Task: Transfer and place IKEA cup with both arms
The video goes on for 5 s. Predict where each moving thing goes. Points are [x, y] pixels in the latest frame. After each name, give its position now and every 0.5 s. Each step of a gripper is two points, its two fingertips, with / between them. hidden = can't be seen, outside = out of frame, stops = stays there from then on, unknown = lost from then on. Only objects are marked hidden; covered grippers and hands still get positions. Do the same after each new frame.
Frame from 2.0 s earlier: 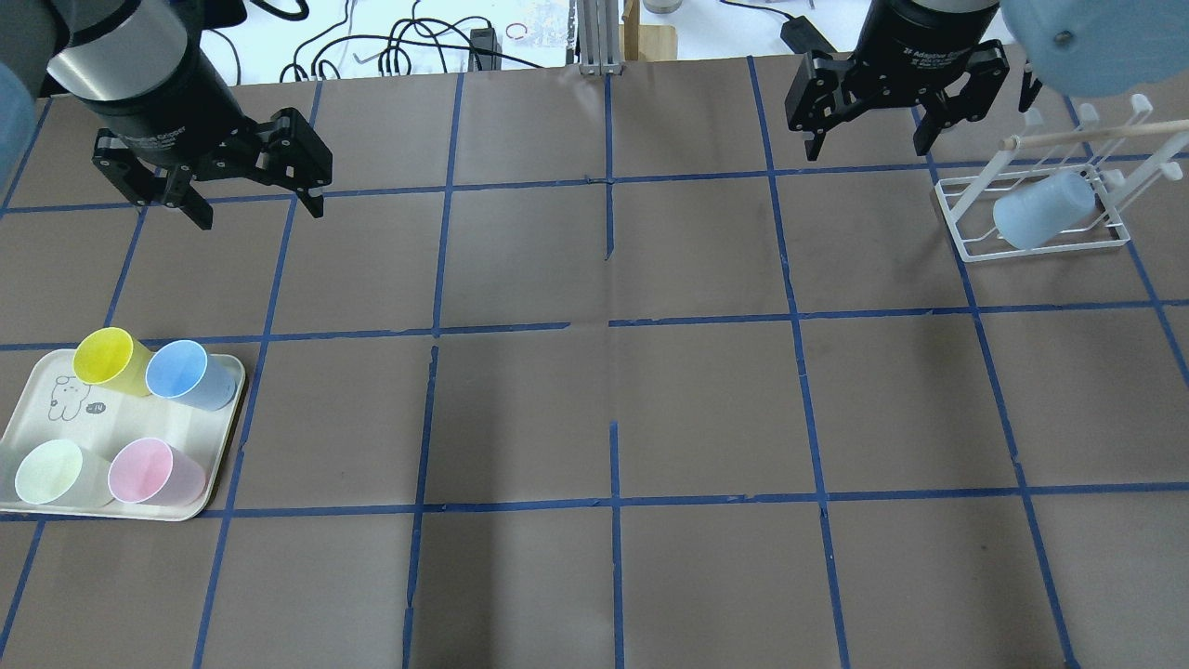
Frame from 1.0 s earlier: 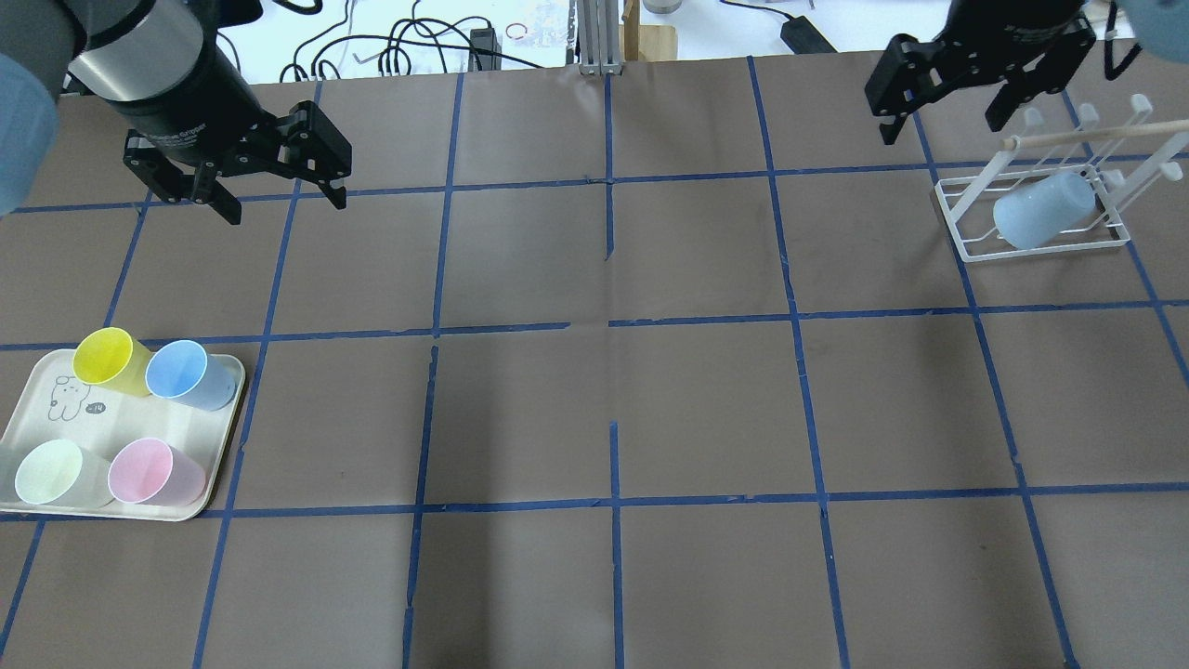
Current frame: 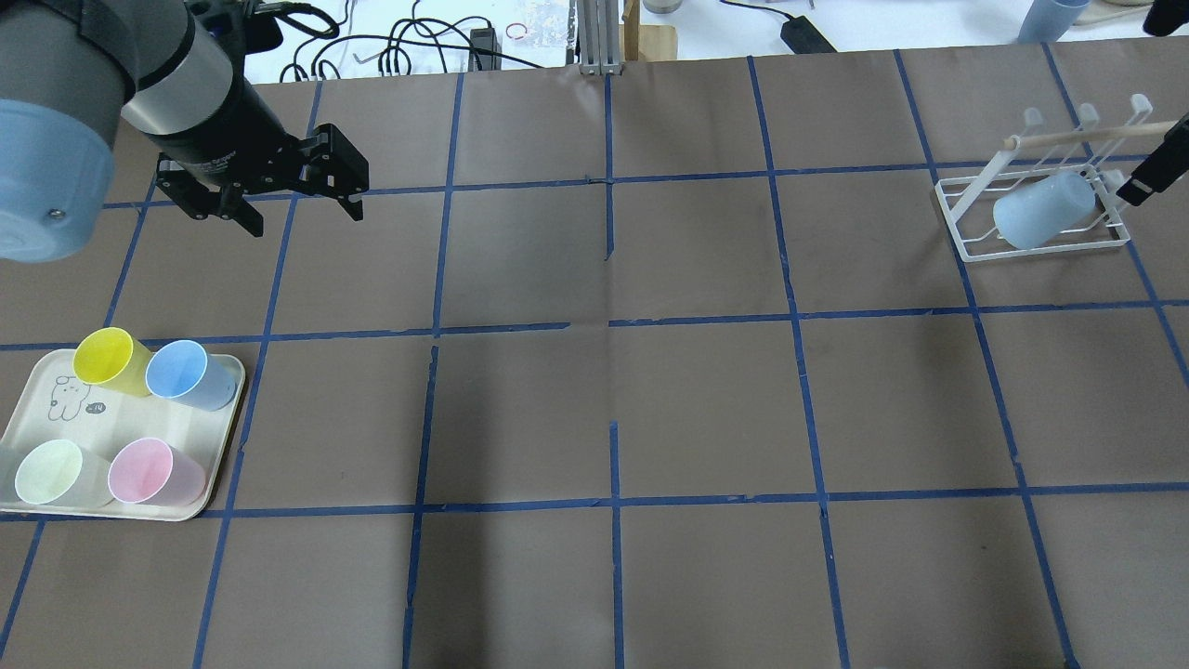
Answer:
light blue cup: [1044, 208] [1044, 208] [1044, 208] [1044, 208] [1044, 208] [1046, 206] [1051, 200] [1078, 188] [1105, 193] [1030, 206] [914, 189]
robot's left gripper: [265, 228]/[356, 213] [267, 230]/[357, 212] [263, 226]/[354, 210] [265, 224]/[355, 208] [266, 224]/[356, 209] [261, 221]/[352, 206] [262, 220]/[353, 205] [264, 221]/[355, 205] [277, 221]/[366, 202] [308, 227]/[384, 192] [358, 250]/[415, 203]
robot's right gripper: [1129, 195]/[1184, 145] [1119, 204]/[1142, 141] [1082, 214]/[1100, 156] [1069, 212]/[1087, 155] [1060, 216]/[1078, 161] [1056, 219]/[1072, 168] [1063, 205]/[1076, 167] [1096, 191]/[1110, 150] [1132, 195]/[1148, 151] [1055, 206]/[1074, 171] [922, 182]/[933, 176]

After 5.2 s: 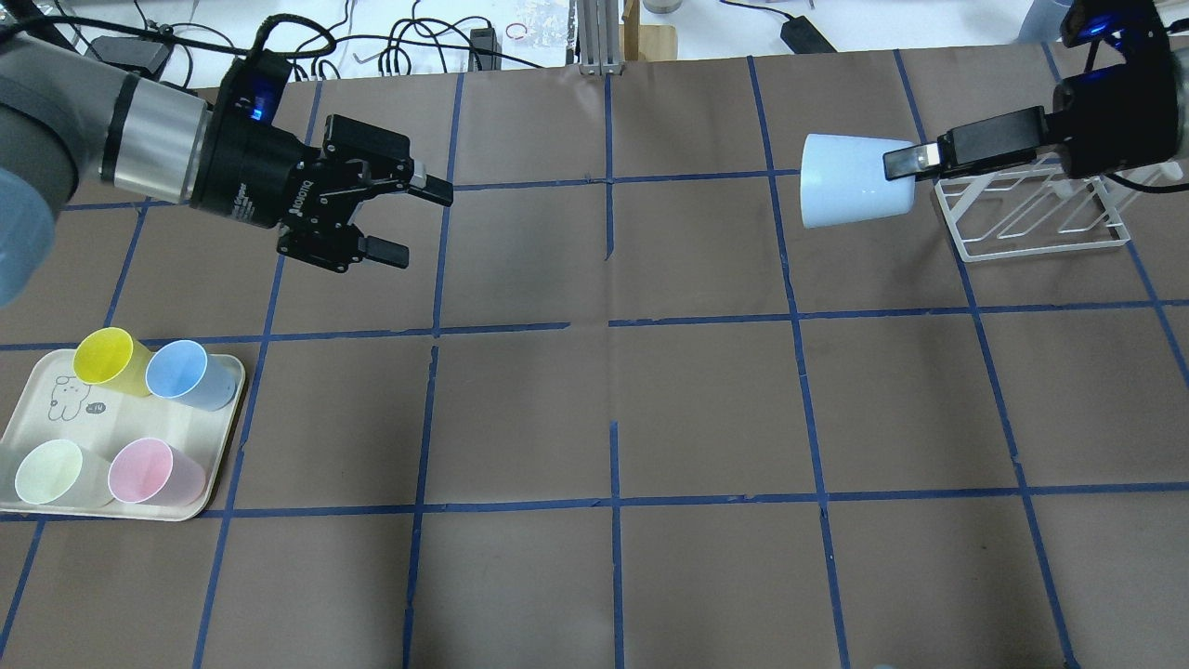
light blue cup: [856, 180] [742, 158] [677, 144] [652, 143] [623, 146] [599, 151] [596, 152] [596, 152] [596, 152] [591, 151] [588, 157]
robot's left gripper: [415, 256]/[455, 198] [491, 252]/[501, 176] [525, 245]/[530, 166] [542, 229]/[544, 149] [550, 225]/[550, 143] [579, 240]/[584, 159] [584, 237]/[590, 157] [585, 232]/[590, 158] [594, 208]/[597, 174] [583, 185]/[584, 181] [579, 184]/[579, 181]
robot's right gripper: [880, 166]/[885, 173] [772, 145]/[772, 167] [710, 130]/[711, 157] [679, 129]/[681, 156] [653, 138]/[657, 164] [630, 140]/[635, 166] [629, 140]/[634, 165] [629, 140]/[634, 165] [630, 142]/[634, 167] [630, 142]/[634, 167] [641, 134]/[646, 178]

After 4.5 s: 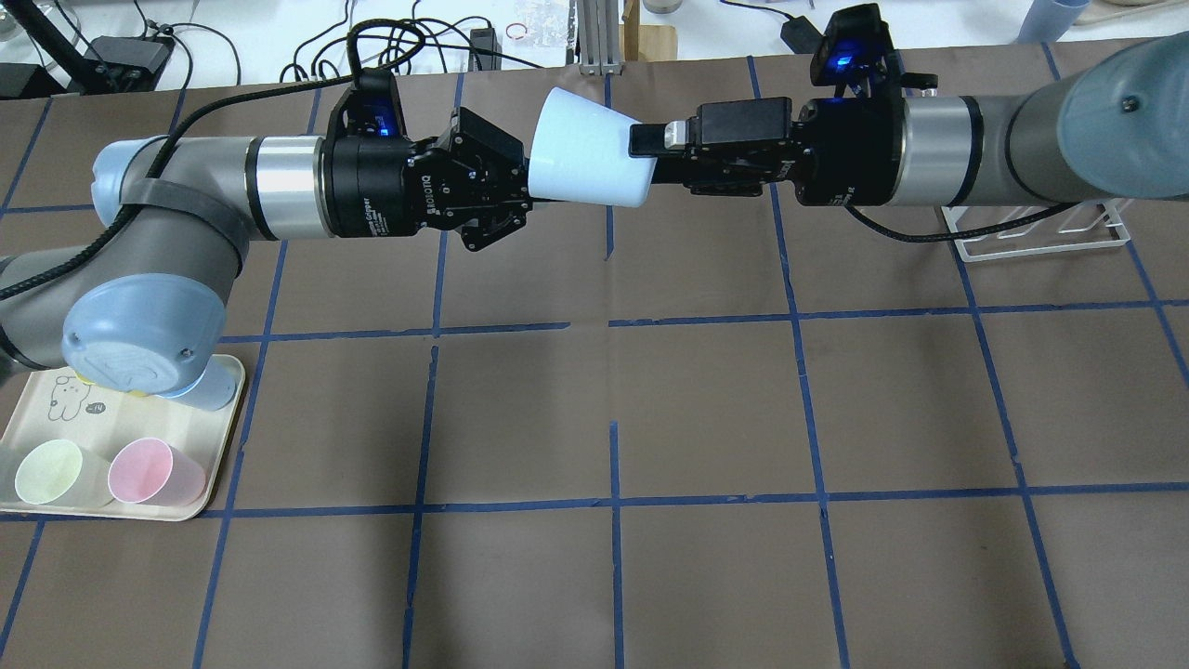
light blue cup: [591, 151] [588, 157] [539, 220] [414, 271] [239, 273] [65, 329] [5, 358] [13, 358] [26, 355] stops
robot's left gripper: [583, 185]/[583, 181] [579, 185]/[579, 181] [519, 242]/[520, 239] [394, 281]/[397, 279] [206, 272]/[210, 272] [12, 322]/[15, 322] outside outside [2, 340]/[4, 340] [9, 344]/[11, 345] [10, 345]/[12, 346]
robot's right gripper: [630, 142]/[635, 168] [641, 134]/[646, 178] [648, 147]/[656, 188] [661, 205]/[675, 240] [696, 229]/[735, 263] [758, 234]/[828, 254] [787, 212]/[864, 230] [792, 194]/[869, 210] stops

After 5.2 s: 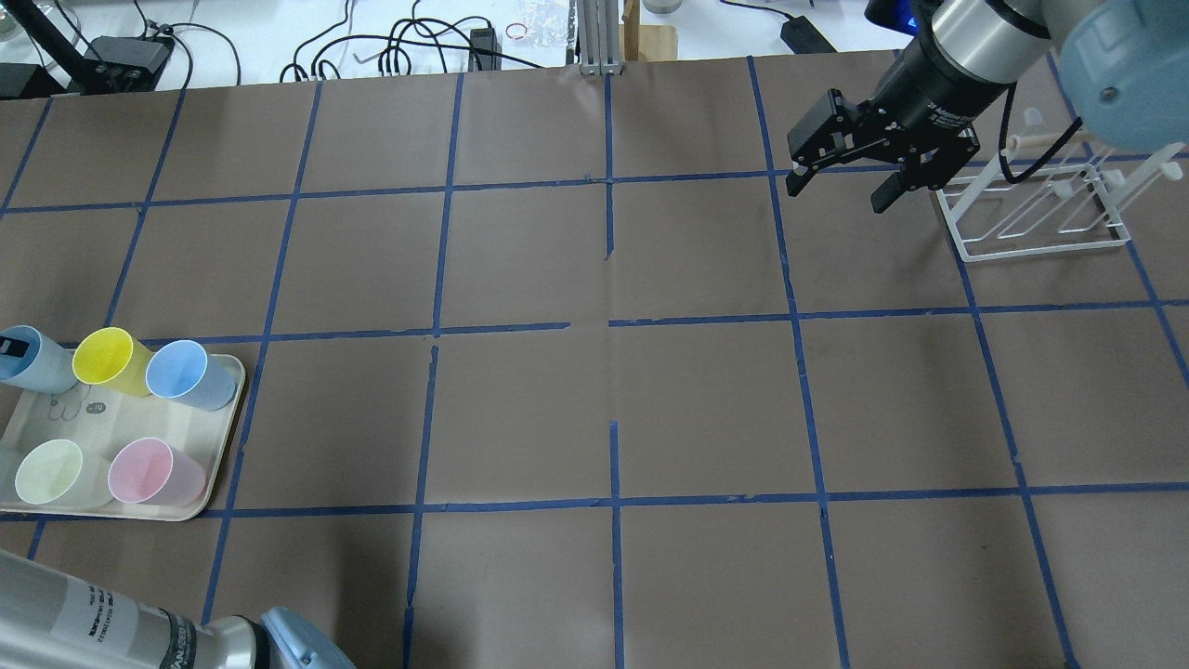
robot's left gripper: [9, 344]/[15, 347] outside/[7, 339] outside/[30, 288] [79, 232]/[153, 228] [225, 220]/[316, 209] [253, 227]/[352, 219] [235, 222]/[334, 218] stops
robot's right gripper: [794, 190]/[872, 206] [794, 188]/[873, 205] [797, 186]/[876, 202] [797, 185]/[877, 201] [800, 186]/[881, 202] [801, 187]/[882, 203] [801, 187]/[882, 202] [803, 186]/[883, 201] [846, 185]/[932, 188] [832, 191]/[925, 192] [830, 189]/[925, 190]

